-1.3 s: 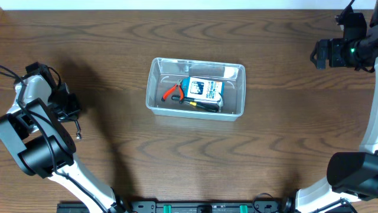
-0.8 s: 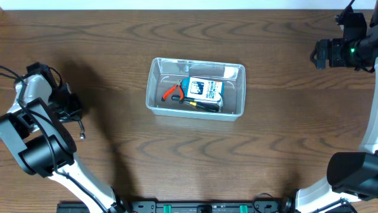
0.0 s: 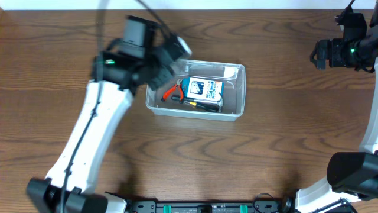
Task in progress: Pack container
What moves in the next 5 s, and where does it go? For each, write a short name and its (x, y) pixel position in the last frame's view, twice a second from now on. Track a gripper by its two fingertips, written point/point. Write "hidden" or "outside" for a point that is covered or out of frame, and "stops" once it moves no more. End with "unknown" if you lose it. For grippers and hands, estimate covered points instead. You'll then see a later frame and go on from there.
robot's left gripper: (164, 64)/(165, 65) (197, 98)/(197, 98) (198, 105)/(198, 109) (196, 101)/(196, 110) (123, 43)/(145, 59) (49, 53)/(85, 55) (58, 72)/(96, 74) (81, 113)/(117, 118) (79, 117)/(116, 121) stops
robot's right gripper: (312, 58)/(345, 57) (311, 60)/(345, 59) (311, 60)/(345, 59) (311, 60)/(345, 59) (313, 53)/(347, 53) (315, 30)/(350, 28) (329, 46)/(373, 42) (291, 120)/(326, 117) (288, 132)/(322, 129) (289, 132)/(323, 130) (283, 140)/(320, 133)

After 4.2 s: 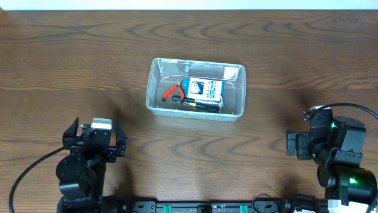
robot's left gripper: (80, 119)/(117, 123) (81, 119)/(117, 123) (81, 119)/(117, 123) (81, 119)/(117, 123) (81, 119)/(117, 123) (81, 119)/(117, 123) (87, 125)/(123, 128) (98, 119)/(129, 117) (105, 120)/(136, 120) (110, 119)/(141, 122) (110, 119)/(141, 122)
robot's right gripper: (289, 132)/(323, 130) (288, 132)/(323, 128) (276, 127)/(311, 120) (272, 120)/(305, 117) stops

